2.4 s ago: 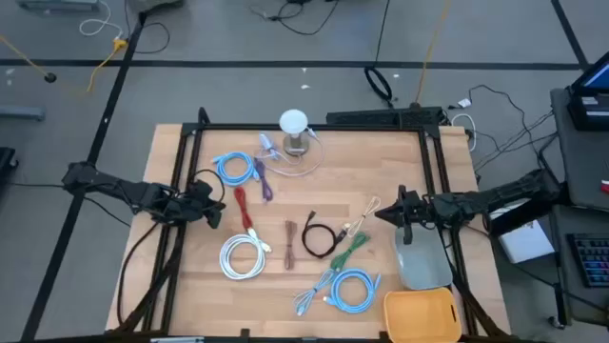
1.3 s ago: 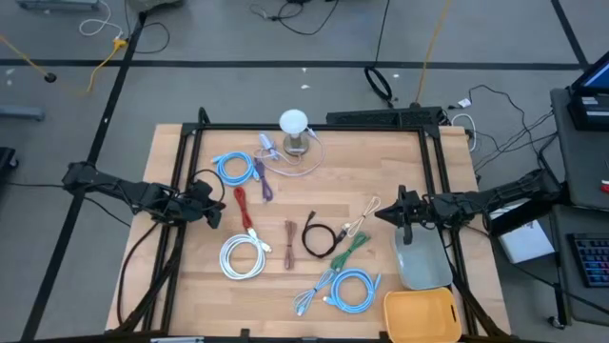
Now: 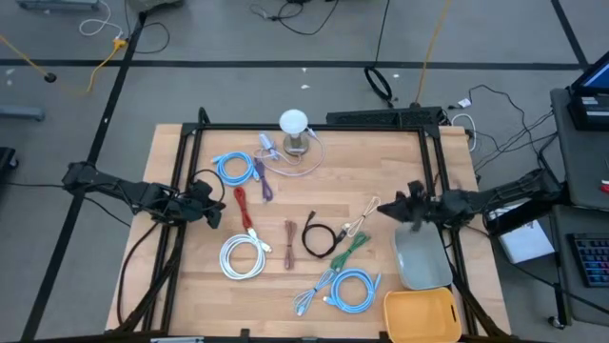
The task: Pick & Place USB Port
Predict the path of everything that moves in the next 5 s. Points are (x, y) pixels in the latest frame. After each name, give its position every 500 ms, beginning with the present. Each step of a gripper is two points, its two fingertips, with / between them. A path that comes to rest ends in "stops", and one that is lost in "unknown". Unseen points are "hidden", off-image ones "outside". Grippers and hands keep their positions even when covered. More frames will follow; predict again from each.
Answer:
robot's left gripper: (224, 206)/(225, 207) (224, 206)/(225, 207) (229, 199)/(230, 200) (208, 142)/(207, 142) (204, 132)/(204, 134) (210, 136)/(212, 138) (215, 147)/(217, 149) (219, 188)/(220, 190) (239, 178)/(240, 179) (230, 188)/(236, 191) (228, 195)/(237, 199)
robot's right gripper: (376, 211)/(376, 211) (436, 186)/(436, 186) (389, 158)/(389, 158) (375, 150)/(375, 149) (372, 144)/(372, 144) (372, 144)/(372, 144) (371, 145)/(371, 145) (361, 162)/(361, 162) (340, 183)/(341, 182) (320, 193)/(323, 186) (321, 190)/(325, 182)

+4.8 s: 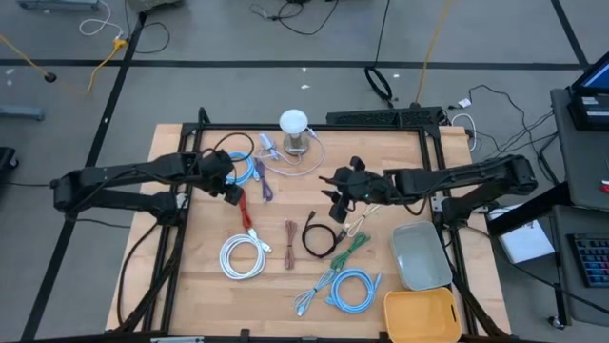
red bundled cable: (243, 208) (243, 208) (243, 207) (252, 203) (265, 184) (283, 182) (292, 189) (288, 185) (280, 180) (276, 179) (283, 183)
robot's left gripper: (230, 192)/(239, 197) (223, 200)/(232, 204) (234, 208)/(246, 212) (244, 208)/(245, 208) (270, 178)/(270, 178) (285, 185)/(285, 185) (300, 196)/(300, 197) (288, 185)/(288, 186) (286, 186)/(286, 187) (278, 183)/(278, 184) (286, 189)/(286, 190)
robot's right gripper: (321, 190)/(325, 182) (322, 191)/(326, 183) (322, 194)/(325, 186) (321, 194)/(325, 187) (303, 189)/(306, 183) (295, 183)/(295, 180) (288, 182)/(288, 178) (288, 185)/(288, 180) stops

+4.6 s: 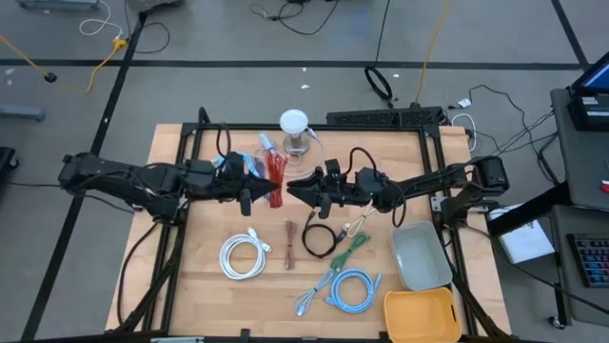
red bundled cable: (276, 179) (285, 185) (291, 190) (294, 191) (305, 194) (335, 208) (380, 234) (416, 254) (412, 256) stops
robot's left gripper: (279, 184)/(279, 185) (288, 192)/(288, 192) (293, 193)/(293, 194) (295, 196)/(295, 196) (289, 201)/(288, 205) (254, 189)/(256, 195) (257, 187)/(259, 193) (257, 188)/(259, 194) (257, 188)/(259, 194) (258, 190)/(261, 195) (268, 201)/(270, 207)
robot's right gripper: (288, 189)/(288, 185) (288, 189)/(288, 184) (289, 190)/(288, 186) (288, 189)/(288, 186) (289, 190)/(289, 189) (354, 206)/(355, 206) (401, 241)/(402, 240) (419, 249)/(420, 248) (416, 248)/(425, 245) (377, 219)/(383, 216) (373, 217)/(372, 208)

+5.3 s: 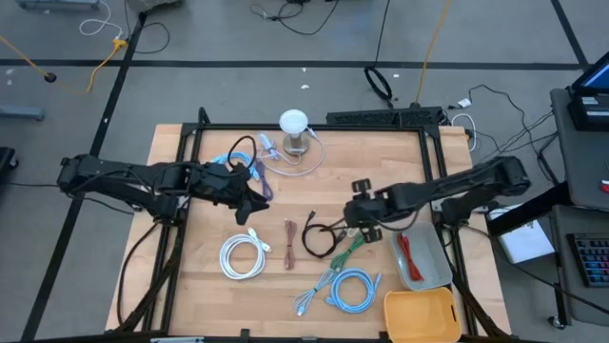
cream bundled cable: (363, 217) (363, 217) (363, 217) (362, 217) (361, 218) hidden hidden hidden (415, 259) stops
robot's right gripper: (356, 216)/(354, 208) (365, 220)/(362, 212) (364, 222)/(361, 214) (362, 219)/(360, 212) (365, 221)/(363, 217) (339, 195)/(339, 195) (394, 211)/(394, 211) (419, 247)/(419, 247) (422, 249)/(423, 248) (422, 247)/(428, 245) (390, 199)/(394, 198)

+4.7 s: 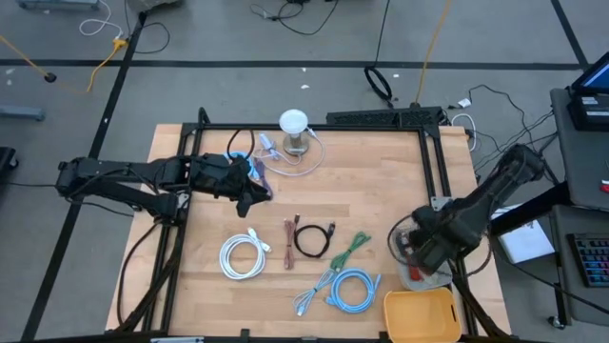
black coiled USB cable: (313, 238) (313, 238) (313, 238) (313, 238) (313, 238) (313, 238) (318, 234) (335, 225) (384, 236) (422, 272) (426, 283)
robot's left gripper: (268, 192)/(271, 197) (271, 189)/(274, 194) (271, 208)/(274, 214) (272, 208)/(275, 214) (272, 207)/(275, 213) (268, 212)/(272, 218) (267, 213)/(271, 218) (268, 212)/(271, 218) (271, 209)/(275, 214) (284, 219)/(288, 222) (306, 247)/(309, 250)
robot's right gripper: (415, 236)/(420, 234) (374, 180)/(377, 177) (329, 222)/(331, 219) (325, 252)/(324, 247) (321, 250)/(320, 245) (319, 259)/(317, 253) (314, 264)/(312, 255) (326, 240)/(326, 239) (382, 258)/(382, 257) (425, 294)/(425, 293) (432, 313)/(432, 313)

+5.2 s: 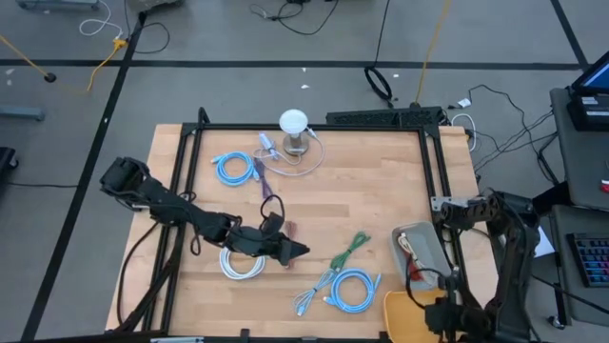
black coiled USB cable: (425, 285) (412, 302) (420, 309) (415, 314) stops
robot's left gripper: (306, 248)/(309, 250) (308, 246)/(311, 249) (307, 248)/(310, 250) (307, 247)/(310, 250) (307, 246)/(310, 249) (307, 246)/(310, 249) (308, 256)/(310, 260) (309, 253)/(312, 262) (304, 262)/(308, 271) (304, 265)/(307, 275) (271, 251)/(276, 260)
robot's right gripper: (427, 306)/(427, 305) (419, 324)/(419, 323) (424, 330)/(424, 329) outside/(423, 341) outside/(421, 336) (423, 319)/(423, 311) (389, 291)/(390, 285) (364, 273)/(365, 268) (361, 284)/(361, 279) (358, 276)/(358, 271) (346, 285)/(346, 281)

